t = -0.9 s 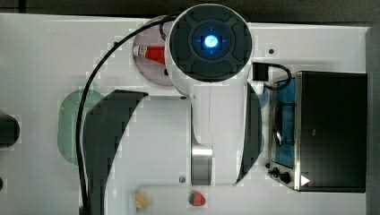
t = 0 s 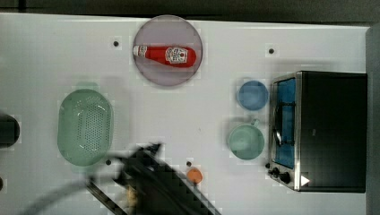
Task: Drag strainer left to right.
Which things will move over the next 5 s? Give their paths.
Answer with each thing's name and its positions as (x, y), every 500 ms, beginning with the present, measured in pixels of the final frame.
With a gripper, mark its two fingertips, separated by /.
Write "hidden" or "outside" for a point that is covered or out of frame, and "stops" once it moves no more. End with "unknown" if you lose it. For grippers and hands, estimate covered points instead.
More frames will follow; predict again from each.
green oval strainer: (85, 127) (85, 127) (85, 127) (85, 127) (85, 127) (97, 128) (115, 130) (143, 125) (165, 126) (187, 128) (205, 128)
gripper: (189, 194)/(152, 154) (104, 157)/(75, 136) (84, 151)/(68, 125) (95, 139)/(90, 113) (101, 139)/(100, 115) (111, 142)/(111, 118) (134, 142)/(136, 119) (162, 137)/(164, 113) (182, 137)/(185, 113) (201, 140)/(202, 116) (218, 142)/(220, 118)

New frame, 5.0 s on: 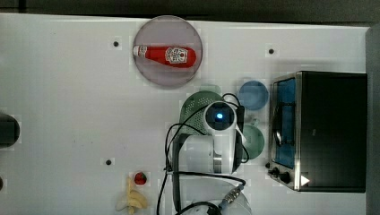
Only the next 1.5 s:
gripper: (218, 142)/(221, 119) (220, 142)/(217, 118) (223, 139)/(211, 109) (228, 144)/(202, 110)

